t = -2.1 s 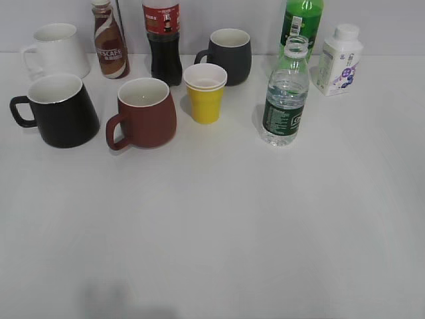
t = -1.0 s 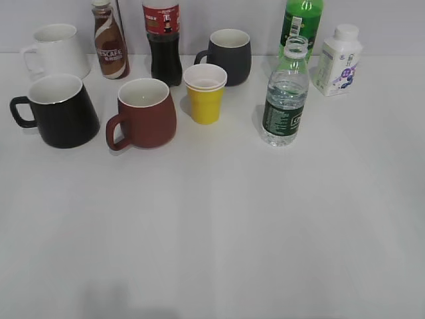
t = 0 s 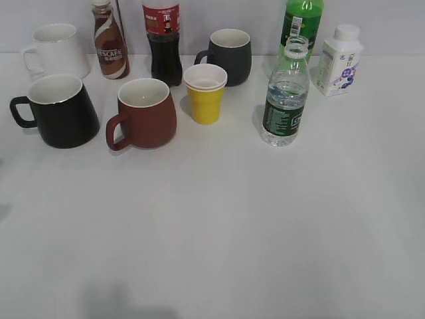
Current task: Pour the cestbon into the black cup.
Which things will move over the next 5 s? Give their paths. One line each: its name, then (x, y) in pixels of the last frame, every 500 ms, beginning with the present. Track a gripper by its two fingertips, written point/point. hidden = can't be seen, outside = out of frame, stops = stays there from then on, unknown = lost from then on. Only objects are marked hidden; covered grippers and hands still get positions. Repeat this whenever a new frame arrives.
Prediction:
black mug: (59, 110) (59, 110) (59, 110) (59, 110) (54, 109) (43, 85) (32, 61) (28, 53) (48, 72) (125, 117) (143, 133)
clear Cestbon water bottle: (286, 93) (286, 93) (286, 93) (286, 93) (286, 93) (286, 93) (286, 93) (286, 93) (279, 96) (274, 42) (259, 51)
robot's left gripper: outside outside outside/(20, 119) (16, 104)/(32, 104) (20, 94)/(22, 94) outside/(2, 55) outside outside (13, 40)/(15, 41) (106, 77)/(108, 78) (132, 101)/(133, 102)
robot's right gripper: outside outside outside outside outside outside (306, 120)/(350, 110) (272, 117)/(310, 110) (258, 108)/(281, 104) (257, 74)/(277, 50) (229, 69)/(238, 33)

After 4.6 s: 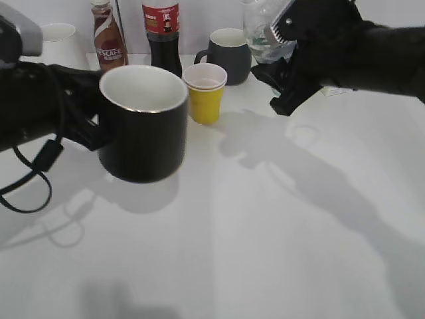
black mug: (136, 123) (144, 134) (151, 145) (158, 157) (160, 158) (160, 159) (160, 159) (160, 156) (116, 121) (46, 71) (53, 108)
clear Cestbon water bottle: (274, 39) (257, 53) (243, 63) (244, 60) (243, 58) (241, 53) (238, 44) (236, 39) (257, 38) (290, 36) (298, 53)
robot's left gripper: (117, 81)/(118, 82) (131, 101)/(133, 102) (132, 102)/(134, 104) (144, 113)/(146, 114) (144, 113)/(146, 114) (144, 114)/(145, 115) (144, 114)/(145, 116) (143, 114)/(145, 116) (122, 78)/(123, 79) outside (25, 103)/(27, 103)
robot's right gripper: (257, 70)/(276, 44) (230, 69)/(237, 33) (235, 71)/(234, 34) (236, 70)/(232, 34) (237, 69)/(229, 34) (234, 64)/(225, 29) (229, 43)/(221, 6) (230, 40)/(227, 0) (201, 38)/(226, 16) (268, 33)/(295, 24) (272, 71)/(299, 62)

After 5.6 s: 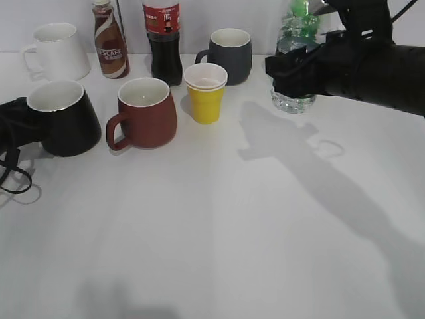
clear Cestbon water bottle: (297, 53) (297, 52) (295, 69) (292, 92) (289, 94) stops
robot's left gripper: (21, 106)/(35, 106) (13, 112)/(29, 112) outside/(10, 108) outside/(0, 82) outside outside outside stops
robot's right gripper: (271, 65)/(297, 57) (270, 63)/(297, 55) (284, 68)/(310, 62) (269, 109)/(291, 102) (264, 103)/(292, 93) (271, 63)/(306, 51) outside outside stops

